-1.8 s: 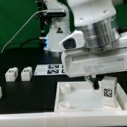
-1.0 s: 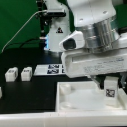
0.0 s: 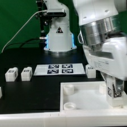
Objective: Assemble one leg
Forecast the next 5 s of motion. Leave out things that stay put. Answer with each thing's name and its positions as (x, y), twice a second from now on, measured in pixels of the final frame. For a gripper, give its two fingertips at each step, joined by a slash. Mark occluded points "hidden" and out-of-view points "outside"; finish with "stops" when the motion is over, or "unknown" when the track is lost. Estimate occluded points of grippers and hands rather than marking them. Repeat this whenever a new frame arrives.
gripper: (112, 88)/(118, 91) (111, 87)/(116, 92) (102, 85)/(124, 88) (102, 88)/outside (109, 87)/(123, 86) (110, 86)/(121, 88) (119, 86)/(122, 92) (114, 84)/(124, 94) (104, 85)/outside (104, 88)/outside (111, 87)/(123, 89)

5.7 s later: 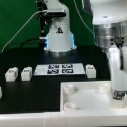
gripper: (119, 88)/(121, 94) (113, 87)/(121, 98) (103, 88)/(126, 94) (102, 91)/outside (111, 90)/(122, 92) (114, 89)/(120, 94) (117, 89)/(118, 95) (117, 87)/(119, 97) (122, 79)/(125, 91) (123, 77)/(126, 88) (123, 77)/(126, 88)

